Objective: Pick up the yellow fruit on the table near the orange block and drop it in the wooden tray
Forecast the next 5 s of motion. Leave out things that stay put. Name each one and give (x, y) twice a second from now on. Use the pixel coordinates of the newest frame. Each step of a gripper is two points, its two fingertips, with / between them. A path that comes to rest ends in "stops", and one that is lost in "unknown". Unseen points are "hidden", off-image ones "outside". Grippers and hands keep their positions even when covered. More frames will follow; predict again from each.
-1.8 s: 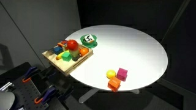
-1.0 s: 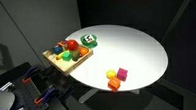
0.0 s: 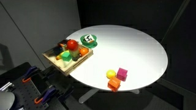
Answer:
gripper: outside outside (70, 8)/(66, 6) (71, 16)/(67, 10) (71, 16)/(67, 10) (73, 19)/(70, 13) (81, 25)/(79, 18) (92, 33)/(89, 25) (99, 43)/(96, 35) (104, 46)/(100, 38) (103, 46)/(100, 38)

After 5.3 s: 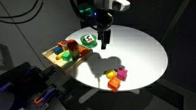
yellow lemon: (111, 74) (111, 74) (111, 74) (111, 74) (111, 74) (111, 74) (111, 74) (111, 74) (111, 74) (111, 73) (109, 69)
gripper: (103, 49)/(99, 41) (102, 58)/(99, 49) (102, 65)/(100, 56) (102, 69)/(101, 60) (104, 71)/(105, 62) (106, 74)/(107, 64) (108, 75)/(109, 66) (108, 77)/(110, 67) (109, 78)/(110, 68) (109, 77)/(110, 71) (107, 72)/(107, 67)

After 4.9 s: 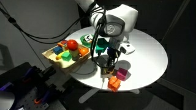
yellow lemon: (109, 70) (107, 63) (103, 57) (99, 50) (97, 47) (97, 48) (94, 46) (88, 41) (82, 36) (75, 34) (68, 33)
gripper: (107, 73)/(107, 67) (106, 66)/(105, 61) (103, 58)/(100, 54) (99, 52)/(95, 48) (97, 51)/(93, 47) (97, 52)/(94, 48) (97, 50)/(93, 46) (92, 40)/(88, 38) (84, 37)/(79, 35) (77, 34)/(72, 33) (71, 34)/(65, 34)

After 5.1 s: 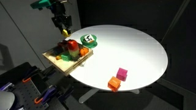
yellow lemon: (66, 33) (62, 34) (61, 37) (62, 42) (61, 46) (56, 50) (52, 54) stops
gripper: (69, 34)/(63, 34) (64, 35)/(58, 34) (64, 39)/(58, 38) (65, 43)/(59, 42) (65, 47)/(59, 46) (65, 48)/(57, 47) (66, 47)/(57, 45) (68, 43)/(59, 41) (68, 37)/(59, 35) (70, 32)/(61, 29) (68, 31)/(60, 28)

